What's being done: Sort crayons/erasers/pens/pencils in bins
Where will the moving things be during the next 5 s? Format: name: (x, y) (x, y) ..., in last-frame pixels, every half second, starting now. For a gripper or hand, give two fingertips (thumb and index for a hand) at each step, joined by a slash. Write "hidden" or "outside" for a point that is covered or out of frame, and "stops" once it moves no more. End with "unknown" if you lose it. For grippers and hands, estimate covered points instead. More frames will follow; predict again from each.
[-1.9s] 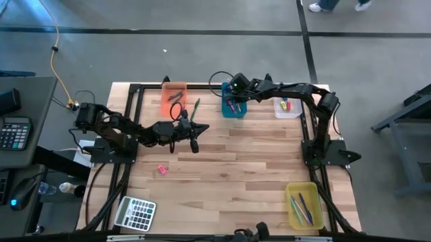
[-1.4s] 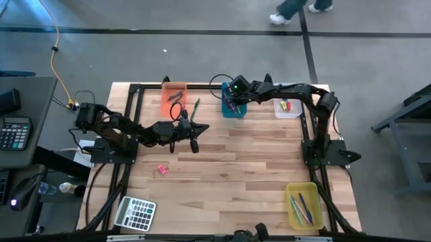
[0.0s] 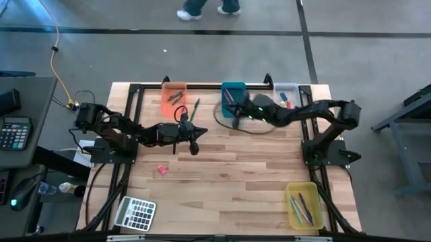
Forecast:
robot's left gripper: (208, 130)/(208, 130) (207, 144)/(207, 145) (181, 164)/(180, 166) (167, 172)/(164, 178) (163, 170)/(161, 174) (162, 168)/(162, 170) (185, 162)/(185, 162) (181, 160)/(181, 161) (169, 155)/(174, 160) (169, 159)/(172, 163) (173, 161)/(175, 163)
robot's right gripper: (222, 105)/(222, 105) (245, 111)/(245, 111) (251, 109)/(251, 109) stops

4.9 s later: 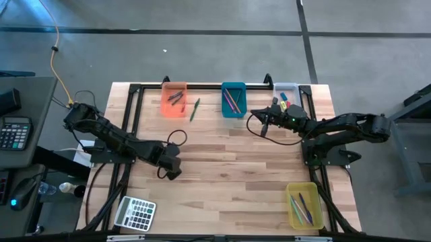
pink eraser: hidden (203, 146) (212, 143) (219, 141) (220, 140) hidden hidden hidden hidden hidden hidden
robot's left gripper: (173, 161)/(174, 163) (193, 157)/(194, 159) (212, 139)/(213, 141) (220, 140)/(221, 142) (221, 138)/(222, 141) (213, 131)/(216, 139) (209, 128)/(211, 134) (209, 122)/(210, 126) (209, 124)/(210, 126) (208, 125)/(209, 126) (198, 126)/(200, 127)
robot's right gripper: (250, 111)/(250, 111) (245, 118)/(245, 118) (228, 136)/(229, 134) (221, 140)/(223, 138) (221, 139)/(221, 139) (222, 138)/(222, 138) (257, 107)/(257, 107) (285, 95)/(286, 94) (284, 97)/(285, 96) (282, 95)/(286, 93) (262, 96)/(262, 96)

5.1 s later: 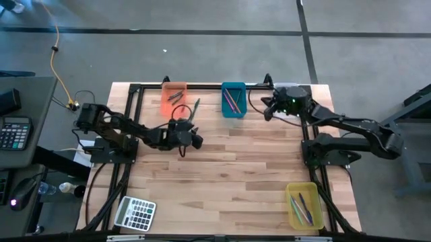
green pen: (195, 110) (195, 110) (195, 110) (195, 110) (197, 110) (198, 109) (201, 110) (205, 113) (205, 113) (205, 113) hidden
robot's left gripper: (195, 125)/(198, 128) (191, 125)/(198, 129) (189, 121)/(196, 124) (191, 121)/(195, 124) (194, 124)/(194, 125) (201, 124)/(203, 125) (195, 120)/(202, 123) (202, 119)/(207, 124) (208, 129)/(210, 132) (210, 116)/(211, 117) (209, 110)/(211, 115)
robot's right gripper: (261, 99)/(261, 99) (255, 104)/(255, 104) (254, 105)/(254, 105) stops

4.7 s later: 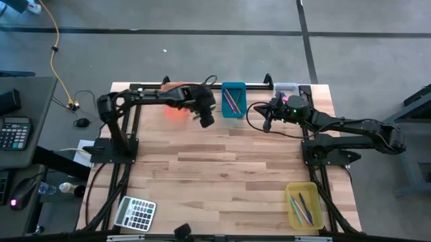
green pen: (205, 113) hidden hidden hidden (207, 128) (213, 142) (219, 138) (221, 130) (228, 128) stops
robot's left gripper: (209, 110)/(211, 114) (207, 110)/(209, 115) (204, 113)/(205, 117) (201, 120)/(201, 121) (203, 128)/(203, 129) (209, 144)/(209, 145) (219, 140)/(219, 141) (221, 130)/(221, 131) (228, 129)/(228, 129) stops
robot's right gripper: (254, 108)/(254, 108) (253, 109)/(253, 109) (252, 110)/(252, 110) (252, 110)/(252, 110) (252, 110)/(252, 110) (253, 111)/(253, 111) (240, 125)/(240, 125) (235, 129)/(235, 124) (232, 130)/(231, 122) (228, 128)/(227, 120) (227, 123)/(227, 123)

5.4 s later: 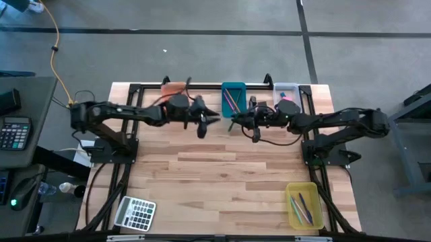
green pen: (233, 121) (248, 128) (263, 136) (278, 143) (288, 175) (292, 195) hidden hidden (299, 204) stops
robot's left gripper: (221, 117)/(221, 121) (178, 94)/(178, 94) (185, 90)/(185, 90) (189, 90)/(189, 90) (188, 95)/(188, 95) (194, 101)/(194, 101) (198, 107)/(198, 107) (198, 108)/(198, 108) (200, 112)/(200, 112) (199, 123)/(199, 123) (195, 129)/(195, 129)
robot's right gripper: (232, 118)/(232, 116) (245, 113)/(245, 112) (258, 123)/(259, 122) (272, 133)/(272, 132) (284, 163)/(285, 163) (297, 199)/(298, 198) (296, 197)/(297, 197) (298, 201)/(303, 198) (286, 176)/(287, 175) (249, 144)/(249, 144) (241, 120)/(241, 120)

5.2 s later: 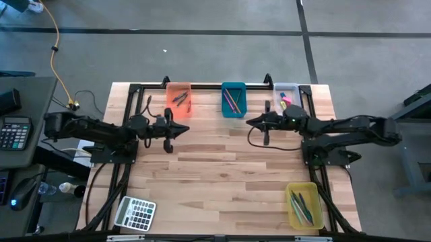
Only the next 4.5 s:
human hand: outside outside outside outside outside outside outside outside (1, 218)/(13, 204) (2, 206)/(16, 189)
robot's left gripper: (190, 128)/(190, 128) (183, 127)/(183, 127) (179, 127)/(179, 127) (174, 128)/(174, 128) (172, 124)/(172, 124) (169, 126)/(169, 126) (168, 120)/(168, 120) stops
robot's right gripper: (245, 122)/(245, 122) (261, 121)/(261, 121) (269, 122)/(269, 122) stops

